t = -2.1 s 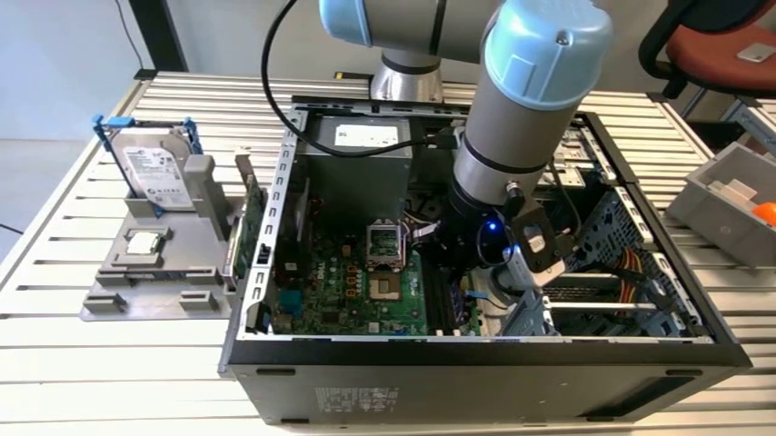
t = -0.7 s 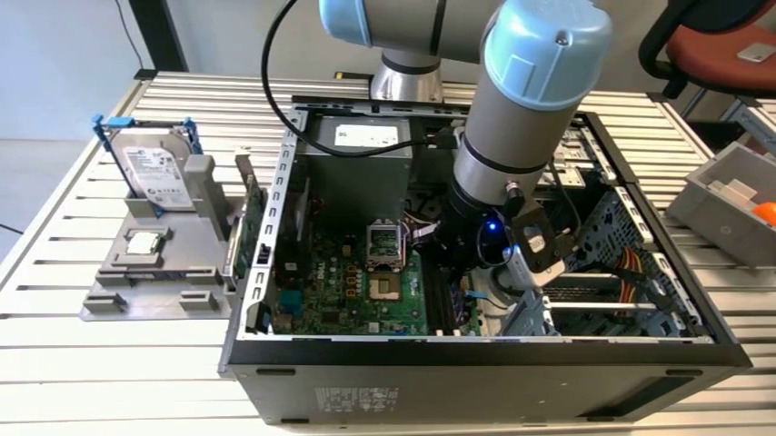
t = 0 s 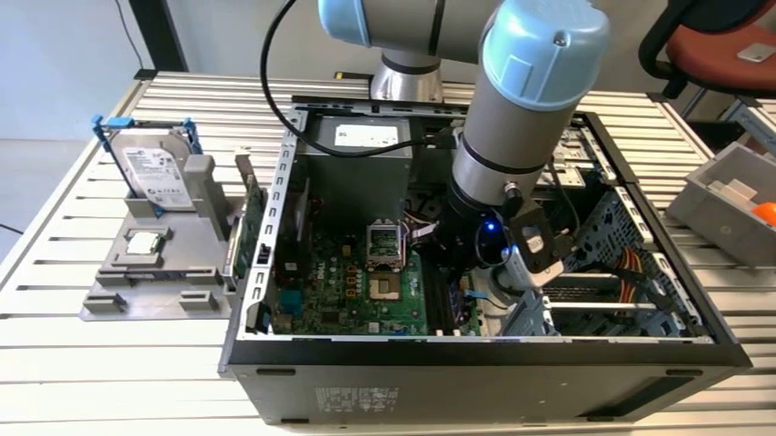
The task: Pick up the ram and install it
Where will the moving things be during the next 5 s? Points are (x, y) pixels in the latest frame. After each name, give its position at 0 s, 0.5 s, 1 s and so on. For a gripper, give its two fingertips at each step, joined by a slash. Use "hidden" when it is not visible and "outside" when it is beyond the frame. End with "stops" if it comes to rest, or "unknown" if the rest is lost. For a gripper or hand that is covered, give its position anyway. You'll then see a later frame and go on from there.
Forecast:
gripper: (451, 278)/(451, 278) (451, 279)/(451, 279) (450, 281)/(450, 281) (450, 281)/(450, 281) (486, 275)/(419, 274) (490, 266)/(422, 265) (494, 258)/(424, 257) (456, 263)/(456, 263) stops

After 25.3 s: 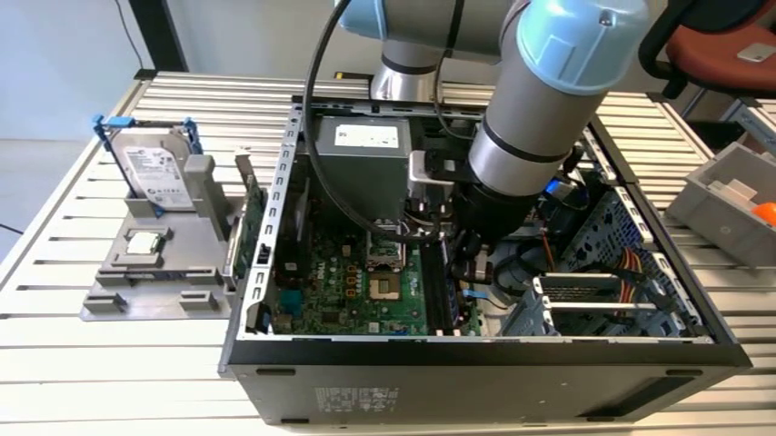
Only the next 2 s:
gripper: (452, 275)/(452, 275) (451, 278)/(451, 278) (451, 277)/(451, 277) (455, 267)/(455, 267) (459, 256)/(459, 256)

